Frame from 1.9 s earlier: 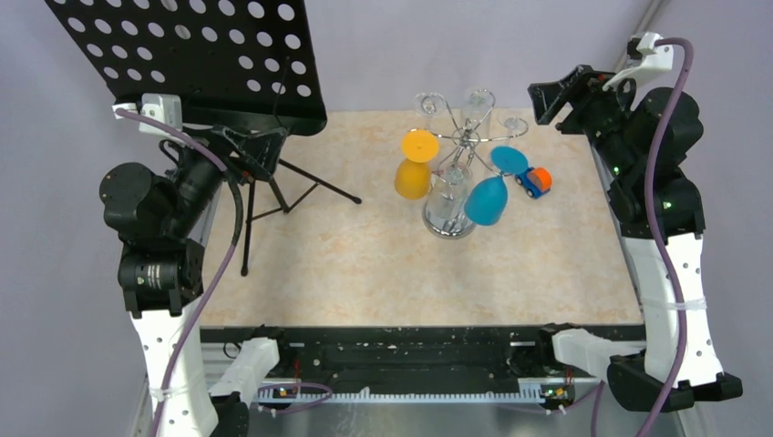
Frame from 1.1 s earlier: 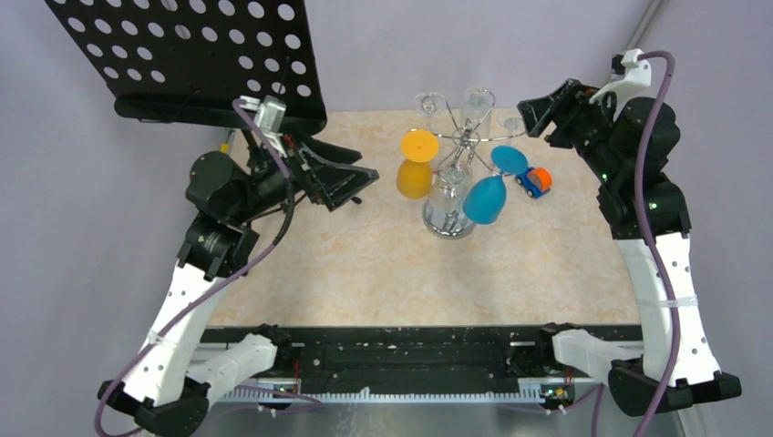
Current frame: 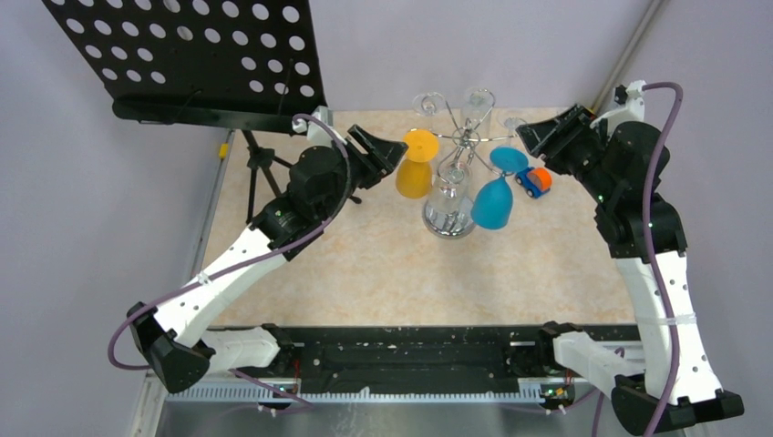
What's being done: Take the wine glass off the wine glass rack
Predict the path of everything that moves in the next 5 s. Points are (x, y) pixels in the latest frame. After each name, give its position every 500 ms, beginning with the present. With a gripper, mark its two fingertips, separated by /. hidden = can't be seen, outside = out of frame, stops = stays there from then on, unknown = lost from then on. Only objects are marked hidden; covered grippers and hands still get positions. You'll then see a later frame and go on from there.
orange wine glass: (417, 167) (417, 167) (418, 167) (417, 167) (417, 167) (401, 161) (398, 155) (398, 148) (415, 148) (415, 161) (400, 181)
robot's left gripper: (391, 155)/(406, 145) (395, 159)/(413, 149) (402, 163)/(420, 159) (407, 173)/(425, 163) (404, 158)/(415, 149) (412, 156)/(413, 155) (415, 152)/(415, 152) (415, 137)/(415, 137) (418, 135)/(418, 135) (425, 150)/(425, 150) (402, 174)/(402, 174)
robot's right gripper: (521, 127)/(535, 135) (523, 127)/(536, 136) (522, 128)/(535, 136) (519, 138)/(532, 146) (524, 142)/(536, 150) (527, 144)/(539, 152) (527, 144)/(539, 152) (527, 144)/(539, 152) (529, 143)/(541, 151) (525, 141)/(543, 153) (513, 146)/(532, 158)

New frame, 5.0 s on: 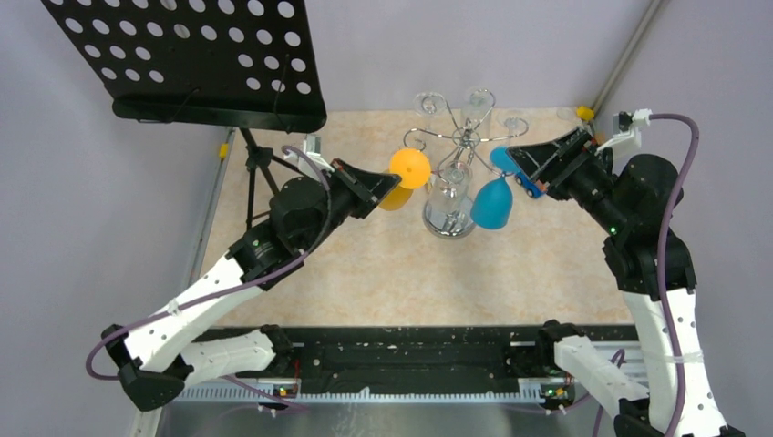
orange wine glass: (400, 181) (394, 195) (417, 162) (429, 150) (440, 138) (451, 126) (381, 172) (324, 216) (317, 250) (320, 265) (323, 268)
robot's left gripper: (399, 176)/(399, 176) (378, 195)/(378, 195) (377, 164)/(377, 164) (378, 148)/(378, 148) (382, 151)/(382, 151) (363, 173)/(349, 164) (263, 196)/(286, 183) (204, 209)/(236, 198) (183, 212)/(216, 198) (183, 211)/(216, 197) (192, 202)/(226, 189)
robot's right gripper: (510, 148)/(527, 160) (495, 154)/(500, 161) (480, 150)/(473, 156) (484, 148)/(464, 150) (490, 144)/(483, 142) (479, 128)/(479, 128) (389, 177)/(389, 177) (314, 228)/(314, 228) (310, 262)/(310, 262) (311, 277)/(312, 277) (302, 267)/(314, 259)

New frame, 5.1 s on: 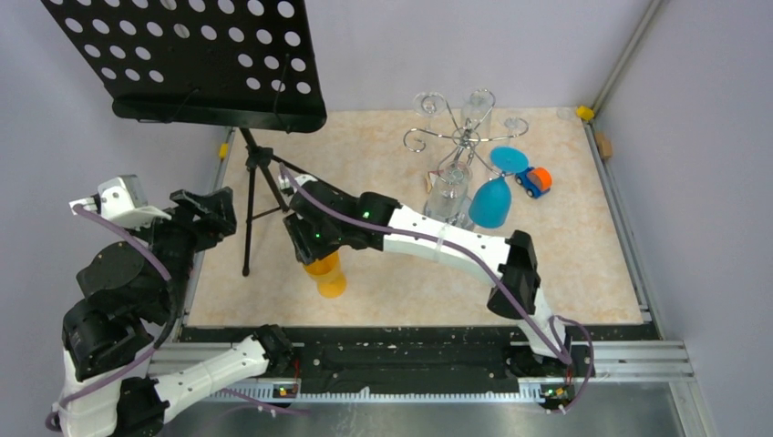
robot's left gripper: (197, 198)/(231, 186) (274, 178)/(311, 184) (373, 170)/(401, 180) (436, 179)/(450, 178) (440, 170)/(453, 167) (445, 169)/(455, 166) (448, 172)/(458, 165) (454, 175)/(458, 170) (455, 171)/(455, 171) (453, 172)/(453, 172) (442, 166)/(442, 166)
robot's right gripper: (300, 257)/(311, 250) (343, 192)/(357, 186) (446, 141)/(470, 139) (487, 147)/(502, 148) (503, 152)/(516, 153) (504, 157)/(516, 158) (510, 159)/(522, 160) stops

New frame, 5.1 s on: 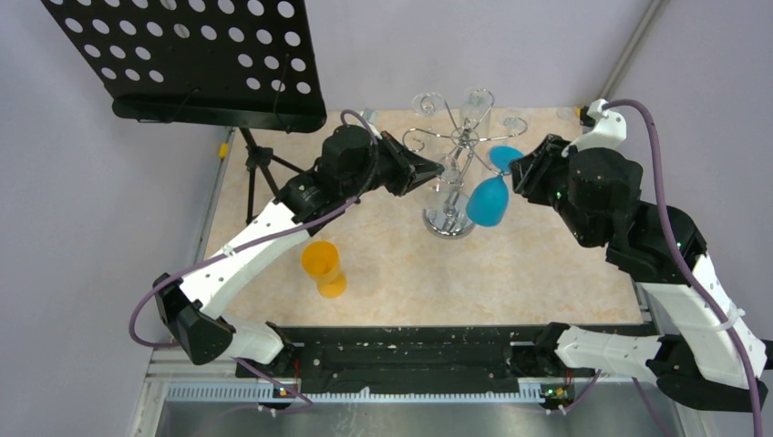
clear wine glass: (446, 185) (448, 179) (453, 176) (458, 182) (460, 186) (456, 192) (450, 194) (447, 175) (446, 150) (447, 138) (448, 133)
robot's left gripper: (440, 166)/(440, 166) (450, 163)/(450, 163) (459, 159)/(459, 159) (463, 163)/(463, 163) (468, 173)/(468, 173) (462, 181)/(462, 181) (449, 188)/(449, 188) (434, 168)/(434, 168) (428, 131)/(428, 131) (418, 113)/(418, 113) (415, 115)/(415, 115)
robot's right gripper: (513, 161)/(525, 163) (499, 165)/(524, 169) (501, 164)/(525, 168) (500, 164)/(523, 168) (501, 164)/(524, 169) (495, 163)/(520, 168) (479, 163)/(504, 167) (485, 166)/(497, 168) (480, 155)/(479, 157) (481, 148)/(477, 149) (459, 148)/(453, 142)

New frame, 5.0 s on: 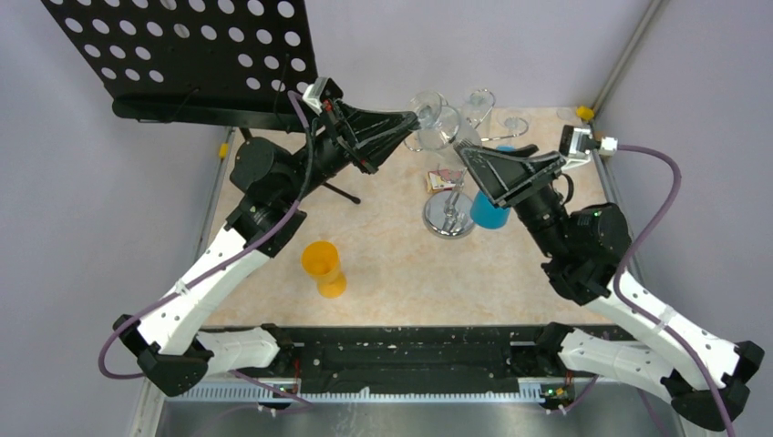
clear wine glass: (448, 133) (445, 138) (446, 141) (449, 141) (392, 183) (366, 226) (372, 253) (370, 270) stops
robot's left gripper: (416, 115)/(416, 115) (399, 126)/(399, 126) (413, 141)/(391, 118) (367, 164)/(385, 156) (276, 160)/(311, 155) (259, 161)/(298, 155) (251, 163)/(292, 156) (251, 162)/(292, 157) (251, 162)/(292, 157) (258, 161)/(299, 158) (317, 160)/(347, 181)
robot's right gripper: (463, 147)/(457, 143) (451, 158)/(449, 155) (448, 154)/(448, 153) (449, 146)/(449, 145) (387, 187)/(388, 186) (357, 235)/(359, 234) (364, 263)/(366, 262) (363, 279)/(365, 278) (362, 283)/(366, 281) (353, 273)/(361, 267) (378, 207)/(393, 200)

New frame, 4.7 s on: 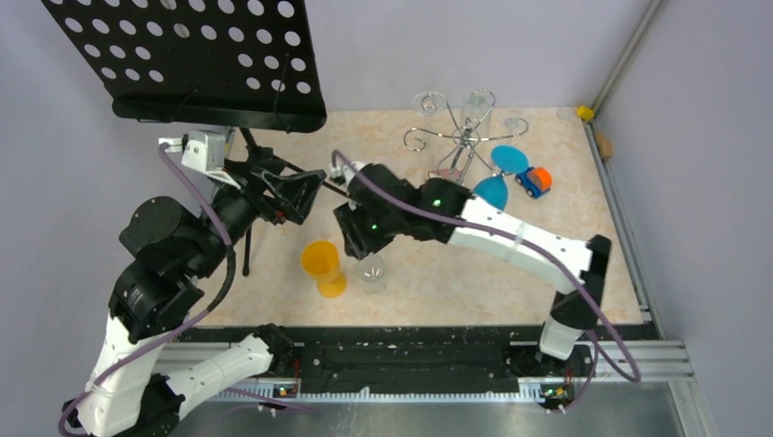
blue wine glass: (494, 188) (494, 188) (496, 190) (494, 189) (492, 187) (492, 187) (506, 183) (513, 181) (510, 180) (496, 177) (498, 174)
robot's left gripper: (291, 158)/(326, 169) (327, 156)/(357, 176) (354, 157)/(386, 168) (364, 162)/(395, 169) (374, 168)/(403, 181) (373, 166)/(401, 182) (371, 165)/(399, 182) stops
robot's right gripper: (349, 250)/(360, 242) (437, 161)/(462, 157) (501, 146)/(532, 152) (516, 158)/(538, 173) (510, 151)/(524, 166) (515, 155)/(521, 164) (521, 158)/(522, 158) (525, 159)/(525, 159) (521, 158)/(521, 158) (508, 157)/(508, 157) (512, 149)/(512, 149)

